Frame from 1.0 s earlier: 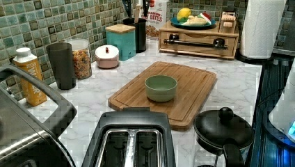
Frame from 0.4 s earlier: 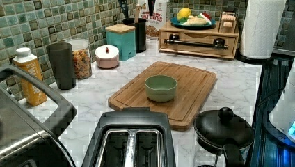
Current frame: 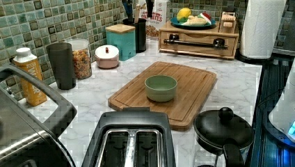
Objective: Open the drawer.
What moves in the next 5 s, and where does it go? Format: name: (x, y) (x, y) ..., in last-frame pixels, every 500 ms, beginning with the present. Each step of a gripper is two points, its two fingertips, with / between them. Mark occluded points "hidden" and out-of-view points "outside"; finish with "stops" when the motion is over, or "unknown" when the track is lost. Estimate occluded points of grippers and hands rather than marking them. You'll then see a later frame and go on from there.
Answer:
black robot gripper: (131, 23)/(150, 18) (140, 28)/(153, 21) (157, 34)/(163, 26) (172, 39)/(178, 30) (178, 34)/(183, 26) (181, 45)/(185, 34) (184, 49)/(187, 38) (186, 51)/(188, 40) (187, 54)/(189, 43) (186, 52)/(187, 46) (184, 54)/(185, 50)

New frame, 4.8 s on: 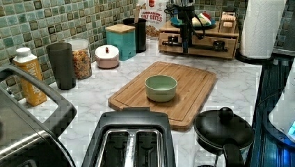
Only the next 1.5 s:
wooden drawer with black handle: (197, 44) (196, 46) (193, 51) (191, 53)
black robot gripper: (185, 53)/(186, 48) (182, 57)/(183, 52) (173, 64)/(174, 59) (169, 67)/(170, 62)

